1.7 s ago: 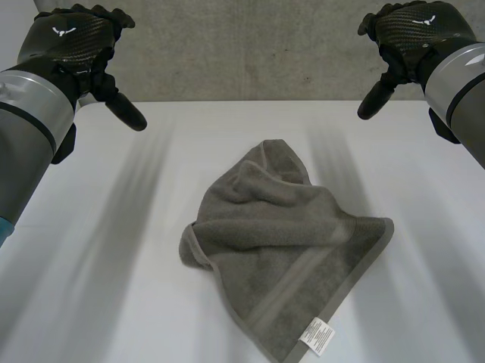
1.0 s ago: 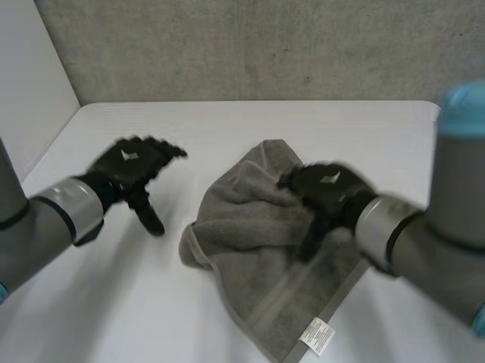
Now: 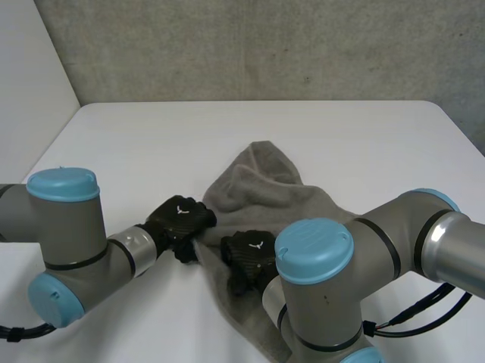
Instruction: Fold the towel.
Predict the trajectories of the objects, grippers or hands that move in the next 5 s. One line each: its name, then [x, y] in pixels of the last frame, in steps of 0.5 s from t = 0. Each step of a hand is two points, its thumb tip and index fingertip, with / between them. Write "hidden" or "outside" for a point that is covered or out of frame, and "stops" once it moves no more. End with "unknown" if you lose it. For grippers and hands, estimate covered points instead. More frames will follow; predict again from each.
grey towel: [277, 244] [278, 243] [277, 239] [267, 201] [259, 170] [266, 194] [268, 199] [268, 198] [268, 200] [250, 154] [231, 109]
left robot hand: [194, 257]/[211, 225] [202, 242]/[216, 212] [204, 227]/[214, 203] [189, 161]/[193, 143] [179, 119]/[181, 94] [206, 213]/[212, 153] [227, 226]/[234, 200] [220, 221]/[226, 204] [212, 240]/[222, 202] [185, 171]/[189, 144] [158, 102]/[156, 86]
right robot hand: [236, 291]/[227, 261] [232, 297]/[229, 251] [233, 284]/[233, 251] [249, 197]/[236, 174] [276, 137]/[252, 113] [329, 212]/[307, 191] [338, 225]/[317, 204] [337, 216]/[317, 195] [339, 219]/[318, 197] [331, 154]/[313, 132] [323, 89]/[307, 67]

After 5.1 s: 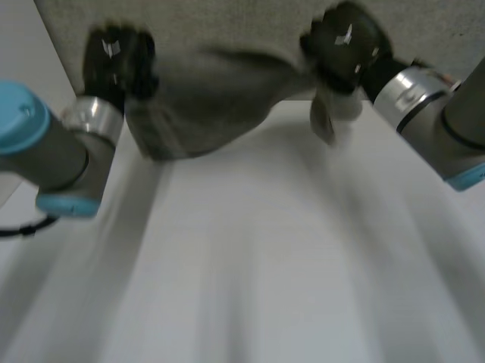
grey towel: [227, 100] [244, 134] [260, 168] [264, 175] [262, 176] [263, 178] [265, 180] [273, 187] [282, 196] [281, 194] [271, 175]
left robot hand: [152, 88]/[149, 74] [152, 127]/[151, 110] [152, 166]/[152, 146] [154, 174]/[154, 155] [159, 178]/[159, 157] [162, 184]/[163, 162] [164, 191]/[166, 169] [165, 199]/[170, 176] [167, 204]/[174, 181] [167, 197]/[171, 174] [161, 193]/[161, 171]
right robot hand: [321, 76]/[306, 54] [334, 156]/[324, 125] [347, 235]/[341, 195] [341, 243]/[341, 208] [324, 235]/[334, 203] [333, 225]/[341, 196] [362, 214]/[357, 187] [381, 227]/[364, 191] [382, 270]/[365, 218] [377, 254]/[365, 225] [410, 173]/[405, 148]

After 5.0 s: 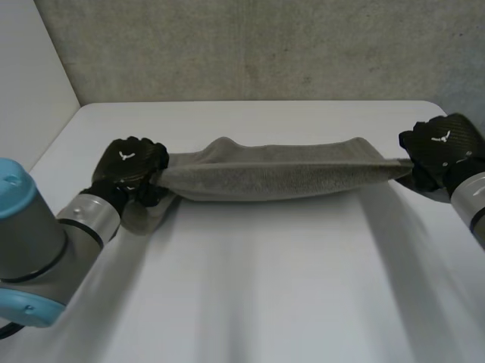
grey towel: [271, 175] [271, 180] [271, 185] [271, 196] [272, 210] [274, 208] [270, 201] [257, 163] [236, 58] [251, 155] [276, 161]
left robot hand: [161, 193]/[161, 171] [146, 184]/[145, 166] [131, 175]/[128, 160] [125, 171]/[122, 161] [142, 222]/[148, 180] [144, 242]/[151, 206] [140, 203]/[141, 189] [139, 163]/[138, 151] outside [129, 166]/[130, 137] [173, 202]/[178, 155]
right robot hand: [410, 173]/[405, 148] [416, 168]/[406, 145] [421, 163]/[407, 142] [417, 168]/[399, 148] [406, 193]/[387, 176] [410, 201]/[393, 182] [406, 187]/[389, 168] [395, 172]/[377, 154] outside [347, 172]/[329, 150] [362, 162]/[349, 142]

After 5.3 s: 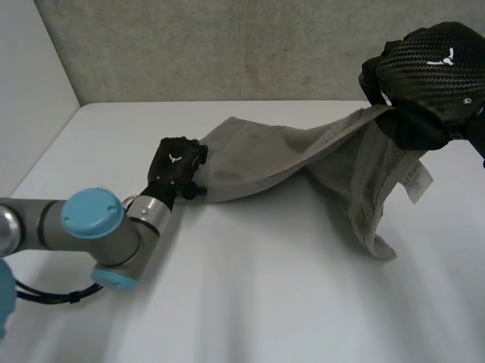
grey towel: [315, 165] [320, 164] [324, 164] [303, 161] [265, 157] [245, 167] [237, 187] [228, 207] [240, 158] [264, 61] [242, 135]
left robot hand: [203, 192]/[203, 162] [216, 209]/[222, 167] [228, 225]/[242, 171] [193, 187]/[202, 141] [127, 112]/[123, 86] [97, 99]/[89, 82] [92, 128]/[87, 113] [87, 156]/[84, 143] outside outside [99, 110]/[101, 97]
right robot hand: [380, 119]/[374, 101] [389, 113]/[384, 96] [397, 107]/[394, 90] [399, 109]/[395, 92] [396, 116]/[388, 98] [393, 123]/[385, 105] [391, 130]/[385, 113] [389, 136]/[384, 121] outside outside [373, 165]/[364, 148]

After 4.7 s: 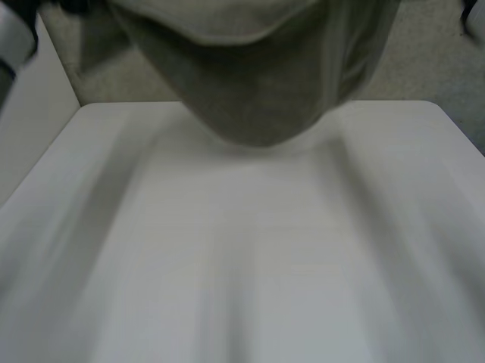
grey towel: [254, 49] [235, 193] [247, 199] [258, 202] [267, 201] [264, 181] [257, 155] [268, 187] [251, 100] [298, 136] [335, 168]
left robot hand: [88, 6]/[91, 0] [107, 179]/[108, 162] [121, 217]/[129, 189] [144, 238]/[152, 207] [161, 238]/[161, 215] [128, 196]/[126, 177] [89, 113]/[86, 96] [113, 127]/[115, 113] [88, 21]/[88, 11] [137, 159]/[142, 115] [183, 186]/[185, 145]
right robot hand: outside [373, 165]/[364, 148] [389, 186]/[385, 172] [406, 196]/[406, 182] [422, 190]/[425, 176] [447, 144]/[450, 129] [469, 68]/[467, 50] [403, 101]/[396, 88] [399, 12]/[391, 6] [394, 71]/[387, 50] [409, 43]/[409, 23]

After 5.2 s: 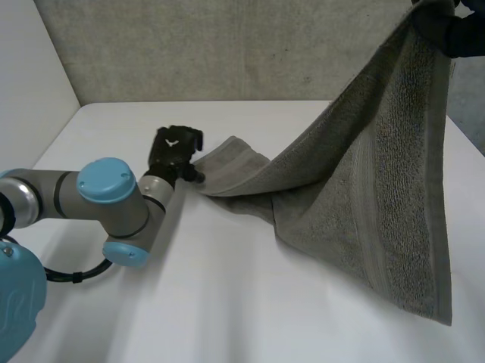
grey towel: [352, 186] [352, 177] [351, 177] [330, 159] [258, 106] [244, 193] [234, 132] [229, 64] [234, 172] stops
left robot hand: [202, 178]/[199, 149] [211, 206]/[221, 166] [222, 215]/[230, 178] [218, 150]/[220, 137] [112, 36]/[113, 27] [122, 138]/[124, 123] [115, 82]/[115, 67] [98, 51]/[97, 34] [128, 191]/[130, 172] [130, 197]/[132, 175] [139, 203]/[139, 181]
right robot hand: [416, 19]/[419, 0] [434, 36]/[434, 15] [433, 35]/[433, 15] [435, 34]/[436, 15] outside [392, 113]/[386, 97] [375, 43]/[368, 24] [376, 48]/[368, 35] [358, 193]/[349, 173] [383, 185]/[380, 169] [387, 183]/[385, 167]

